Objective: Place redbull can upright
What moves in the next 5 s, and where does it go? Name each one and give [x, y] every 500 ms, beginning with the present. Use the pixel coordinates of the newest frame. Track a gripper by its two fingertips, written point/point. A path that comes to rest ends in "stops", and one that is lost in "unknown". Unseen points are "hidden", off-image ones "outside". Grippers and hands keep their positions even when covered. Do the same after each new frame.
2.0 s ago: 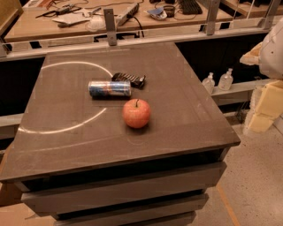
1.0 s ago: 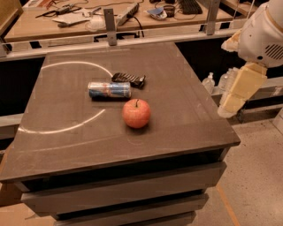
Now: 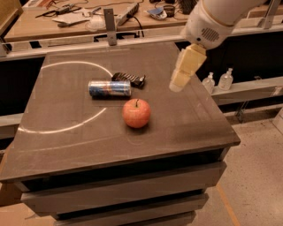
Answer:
blue and silver Red Bull can: [110, 88] [110, 89] [110, 89] [110, 89] [110, 89] [110, 89] [110, 89] [109, 89] [109, 90] [113, 89] [124, 83]
robot gripper with yellow fingers: [175, 89]/[181, 34] [148, 82]/[155, 31] [129, 82]/[136, 34] [123, 86]/[131, 40] [115, 92]/[122, 48] [103, 101]/[108, 58] [96, 108]/[101, 66] [96, 109]/[101, 73] [96, 104]/[99, 80] [99, 98]/[102, 82] [108, 87]/[112, 73]

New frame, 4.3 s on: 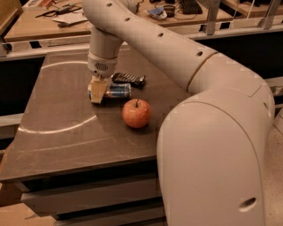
blue and silver Red Bull can: [110, 91] [120, 85] [131, 78] [141, 76] [150, 83] [160, 78] [168, 70] [169, 73] [169, 74] [162, 72] [154, 79]
robot gripper with yellow fingers: [96, 102]/[99, 86] [105, 91]/[108, 76] [114, 80]/[118, 66] [123, 75]/[129, 62] [132, 80]/[141, 66] [142, 74]/[150, 61] [150, 65]/[159, 52] [152, 67]/[162, 54] [152, 68]/[163, 55] [142, 69]/[151, 56] [135, 79]/[141, 65]

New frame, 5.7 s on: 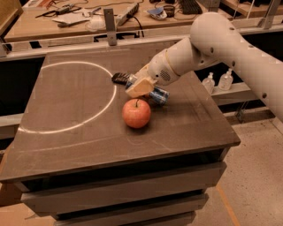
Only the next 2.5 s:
blue and silver Red Bull can: [147, 90] [144, 92] [142, 97] [146, 97] stops
red apple: [137, 113] [137, 114] [136, 114] [140, 121] stops
robot gripper with yellow fingers: [127, 94]/[133, 79] [124, 97]/[129, 82] [120, 101]/[126, 85] [117, 108]/[136, 71] [114, 104]/[144, 70] [113, 102]/[151, 70]

